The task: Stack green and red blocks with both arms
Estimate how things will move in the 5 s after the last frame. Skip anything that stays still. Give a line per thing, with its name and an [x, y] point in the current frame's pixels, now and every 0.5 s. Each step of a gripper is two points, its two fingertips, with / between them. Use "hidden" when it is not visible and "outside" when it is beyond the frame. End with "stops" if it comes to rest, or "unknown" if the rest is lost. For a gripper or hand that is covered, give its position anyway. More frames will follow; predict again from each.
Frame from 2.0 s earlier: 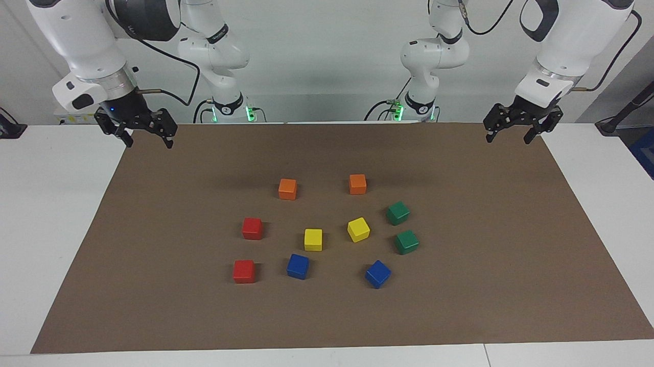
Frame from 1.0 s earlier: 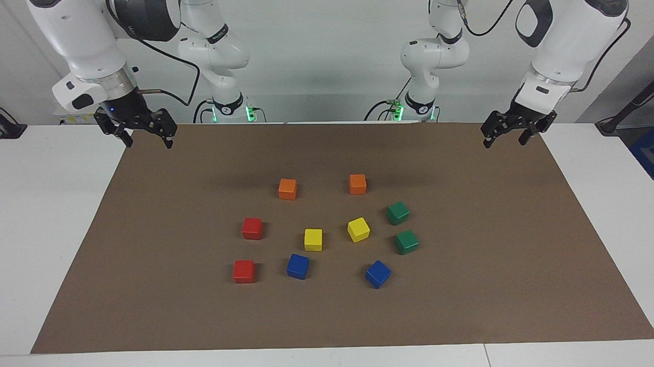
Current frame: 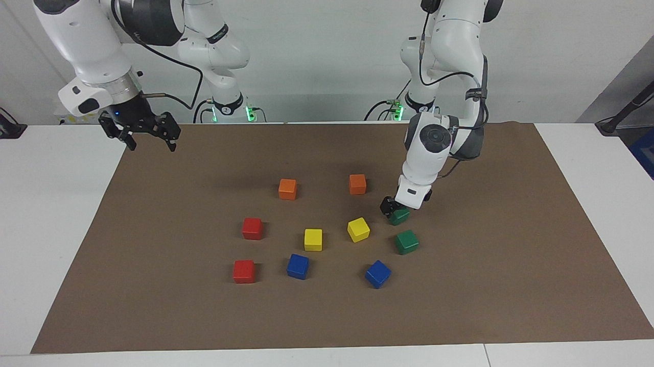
green block: [398, 213] [400, 214] [415, 212] [465, 224] [478, 226] stops
red block: [252, 228] [252, 228] [252, 228] [252, 228] [252, 228] [252, 228] [252, 228] [241, 226] [194, 224] [186, 234] [184, 234]
robot's left gripper: [391, 217]/[415, 209] [393, 220]/[412, 209] [408, 217]/[421, 211] [475, 222]/[491, 223] [473, 228]/[489, 229] [472, 228]/[489, 227] [479, 233]/[506, 227] [407, 247]/[434, 239] [405, 250]/[429, 241] [400, 250]/[422, 240] [410, 245]/[425, 238]
robot's right gripper: [138, 150]/[174, 151] [199, 181]/[230, 186] [219, 209]/[248, 214] [230, 221]/[259, 225] [239, 229]/[267, 232] [240, 230]/[268, 233] [247, 233]/[263, 234] [238, 230]/[255, 231] [181, 225]/[199, 225] [178, 237]/[195, 237] [172, 236]/[195, 237]

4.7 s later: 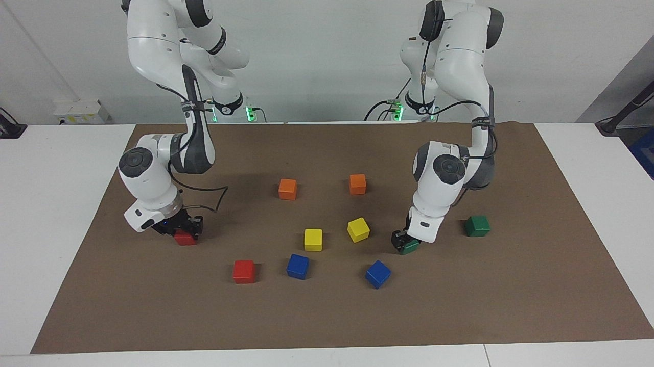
green block: [408, 243] [424, 234] [473, 226] [491, 222] [487, 221] stops
red block: [244, 271] [244, 271] [244, 271] [244, 271] [244, 271] [244, 271] [244, 271] [243, 271] [241, 270] [197, 245] [182, 235]
robot's left gripper: [403, 249]/[418, 242] [434, 235]/[451, 232] [487, 225]/[505, 226] [478, 223]/[495, 225] [480, 223]/[497, 224] [484, 220]/[500, 222] [482, 220]/[498, 222] [481, 220]/[498, 222] [476, 218]/[504, 220] [486, 201]/[517, 203] [494, 164]/[527, 167]
robot's right gripper: [178, 238]/[194, 238] [169, 231]/[199, 233] [210, 234]/[242, 238] [221, 257]/[254, 260] [227, 268]/[259, 269] [225, 274]/[257, 275] [227, 277]/[255, 278] [234, 277]/[252, 278] [212, 267]/[231, 266] [175, 238]/[193, 238] [173, 238]/[191, 238]

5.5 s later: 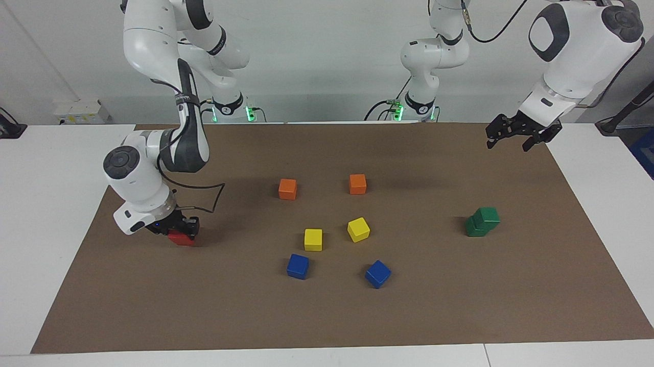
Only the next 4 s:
robot's left gripper: [492, 145]/[525, 147] [493, 149]/[526, 150] [492, 150]/[525, 151] [492, 150]/[525, 151] [492, 150]/[525, 151] [483, 140]/[519, 142] [477, 141]/[513, 141] [485, 141]/[521, 139] [486, 141]/[522, 139]
robot's right gripper: [174, 237]/[191, 238] [174, 235]/[191, 235] [172, 237]/[190, 237] [170, 235]/[194, 237] [162, 225]/[192, 227] [148, 192]/[183, 193] [144, 153]/[181, 154] [144, 147]/[181, 148] [147, 142]/[182, 143]

